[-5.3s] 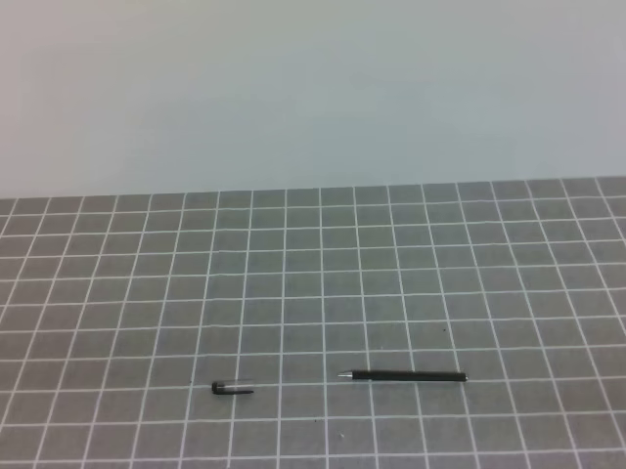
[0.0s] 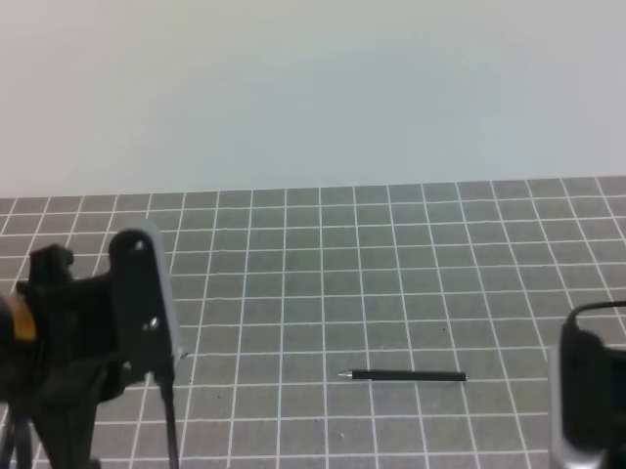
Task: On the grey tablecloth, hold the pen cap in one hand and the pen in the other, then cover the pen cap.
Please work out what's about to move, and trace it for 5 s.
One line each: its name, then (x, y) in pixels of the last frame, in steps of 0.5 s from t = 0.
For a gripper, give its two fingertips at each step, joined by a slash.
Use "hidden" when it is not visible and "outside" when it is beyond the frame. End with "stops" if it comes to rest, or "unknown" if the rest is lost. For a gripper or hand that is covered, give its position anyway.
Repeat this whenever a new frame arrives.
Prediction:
clear pen cap with black clip: hidden hidden (256, 368) (262, 312) (268, 256) (270, 241) stops
left gripper: outside outside (108, 427)/(112, 440) (123, 417)/(128, 429) (139, 407)/(144, 419) (148, 396)/(154, 406) (155, 381)/(162, 391) (160, 369)/(168, 379) (170, 368)/(179, 378) (179, 364)/(188, 373) (92, 320)/(105, 330)
right gripper: outside outside (534, 411)/(528, 403) (537, 368)/(525, 356) (539, 325)/(522, 309) outside outside outside outside outside outside

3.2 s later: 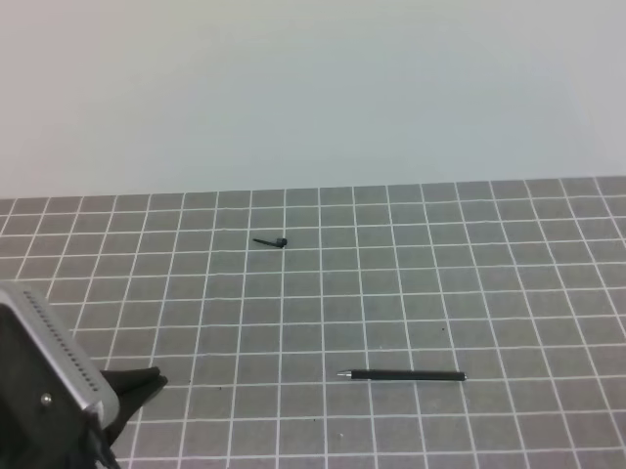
left gripper: (158, 370)/(165, 380) (161, 368)/(170, 378) (175, 367)/(185, 377) (181, 362)/(190, 370) (92, 320)/(105, 330) outside outside outside outside outside outside

